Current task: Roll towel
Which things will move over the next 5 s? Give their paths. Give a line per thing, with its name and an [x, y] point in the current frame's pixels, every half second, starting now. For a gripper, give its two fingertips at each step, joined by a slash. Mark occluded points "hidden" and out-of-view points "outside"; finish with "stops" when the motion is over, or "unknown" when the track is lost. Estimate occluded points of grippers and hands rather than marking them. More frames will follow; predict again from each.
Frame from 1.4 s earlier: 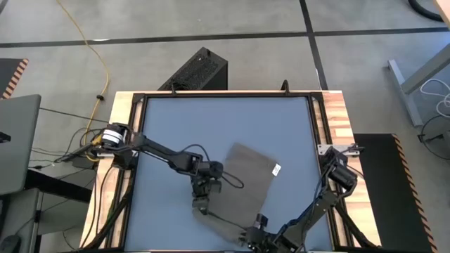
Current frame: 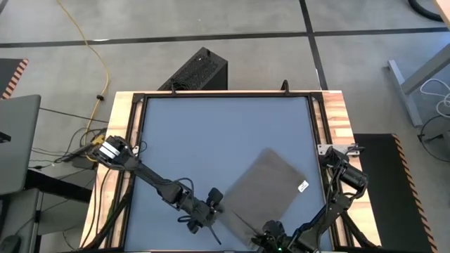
gray towel: [259, 197] [254, 198] [248, 198] [244, 198] [242, 198] [245, 198] [247, 199] [249, 200] [250, 201] [252, 201] [247, 205]
robot's left gripper: [223, 212]/[217, 221] [222, 201]/[219, 207] [208, 220]/[208, 221] [204, 224]/[204, 224] [208, 215]/[209, 216] [210, 212]/[211, 213] [212, 207]/[212, 209] [222, 215]/[219, 220] [230, 216]/[225, 224] [227, 215]/[225, 221] [214, 232]/[214, 233]
robot's right gripper: [255, 242]/[256, 241] [255, 244]/[257, 243] [258, 243]/[259, 242] [261, 249]/[262, 238] outside/[244, 241] [246, 235]/[248, 226] [248, 233]/[248, 232] [260, 241]/[260, 240] [260, 241]/[261, 240] [262, 241]/[263, 240] [261, 237]/[261, 236]

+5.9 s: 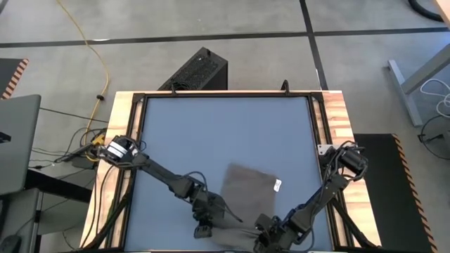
robot's left gripper: [212, 234]/[211, 239] [213, 220]/[211, 226] [220, 233]/[214, 243] [222, 223]/[216, 234] [217, 230]/[216, 232] [216, 227]/[216, 228] [213, 221]/[213, 223] stops
robot's right gripper: [258, 242]/[259, 241] [259, 239]/[260, 239] [258, 239]/[259, 238] [259, 240]/[260, 239] [262, 245]/[263, 243] [260, 248]/[261, 241] [250, 243]/[250, 236] [244, 245]/[244, 238] [245, 244]/[246, 234] [247, 241]/[250, 229] [243, 242]/[246, 231]

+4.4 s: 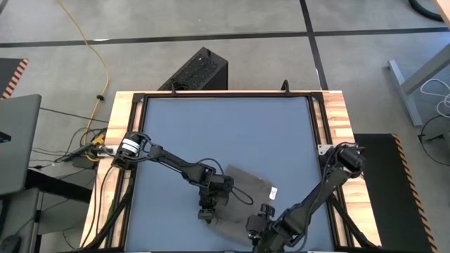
robot's left gripper: [211, 222]/[211, 224] [211, 222]/[210, 224] [209, 223]/[208, 225] [206, 225]/[205, 227] [200, 213]/[199, 215] [219, 218]/[215, 223] [226, 224]/[223, 230] [228, 222]/[225, 227] [229, 219]/[227, 224] [229, 214]/[226, 219] [228, 214]/[226, 219]
robot's right gripper: [249, 239]/[252, 227] [244, 241]/[247, 229] [245, 241]/[245, 239] [248, 244]/[249, 243] [248, 241]/[248, 240] [246, 238]/[247, 237] [245, 239]/[246, 237] [245, 242]/[248, 236] [247, 241]/[249, 231] [246, 248]/[245, 236] [247, 240]/[247, 229]

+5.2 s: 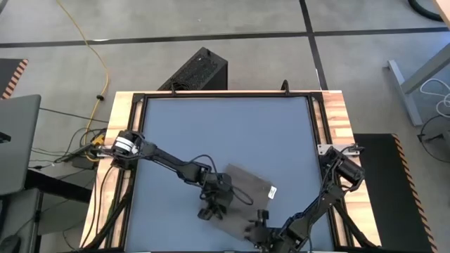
gray towel: [241, 203] [241, 203] [242, 202] [242, 204] [239, 207] [242, 209] [246, 210] stops
robot's left gripper: [227, 215]/[224, 219] [215, 215]/[211, 219] [209, 207]/[206, 213] [213, 205]/[209, 212] [207, 213]/[207, 213] [197, 218]/[197, 218] [203, 209]/[202, 210] [218, 212]/[216, 214] [222, 213]/[216, 222] [224, 210]/[219, 220] [215, 220]/[215, 220]
robot's right gripper: [247, 237]/[247, 229] [249, 238]/[249, 236] [249, 238]/[249, 236] [248, 238]/[248, 236] [252, 243]/[252, 242] [253, 241]/[254, 240] [257, 241]/[258, 240] stops

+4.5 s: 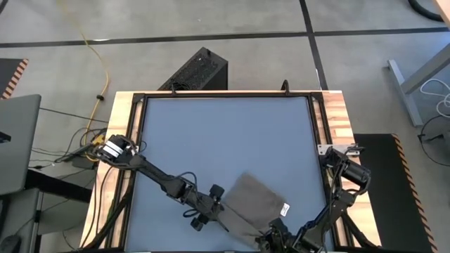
gray towel: [249, 212] [246, 211] [242, 210] [239, 210] [237, 211] [235, 212] [234, 213] [241, 212] [247, 212] [247, 211] [250, 209]
robot's left gripper: [224, 210]/[219, 220] [215, 220]/[215, 220] [211, 217]/[211, 218] [212, 217]/[212, 217] [211, 217]/[211, 218] [209, 218]/[209, 219] [206, 215]/[205, 216] [199, 212]/[197, 214] [216, 216]/[213, 220] [224, 206]/[219, 215] [226, 203]/[224, 208]
robot's right gripper: [258, 239]/[259, 238] [261, 240]/[262, 240] [260, 244]/[263, 240] outside/[252, 240] [250, 246]/[251, 235] [249, 236]/[250, 231] [251, 242]/[251, 242] [253, 241]/[253, 241] [254, 237]/[255, 236] [255, 236]/[255, 235] [262, 228]/[262, 228]

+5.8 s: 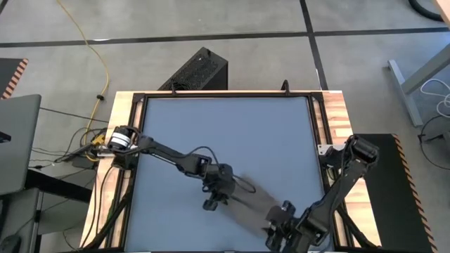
gray towel: [251, 208] [250, 212] [253, 214] [255, 217] [256, 218] [256, 220] [256, 222] [254, 225] [250, 228] stops
robot's left gripper: [229, 202]/[229, 203] [232, 210]/[231, 211] [238, 214]/[237, 215] [234, 222]/[234, 222] [236, 218]/[235, 218] [229, 225]/[229, 226] [232, 221]/[231, 221] [230, 224]/[230, 224] [229, 225]/[229, 226] [226, 229]/[226, 230] [226, 230]/[225, 231]
robot's right gripper: [263, 228]/[268, 220] [253, 228]/[255, 220] [268, 217]/[270, 214] [261, 201]/[261, 201] [256, 202]/[257, 201] [259, 197]/[260, 196] [262, 212]/[263, 209] [262, 237]/[264, 227] [261, 248]/[264, 237] [270, 242]/[275, 231] [271, 213]/[277, 205]

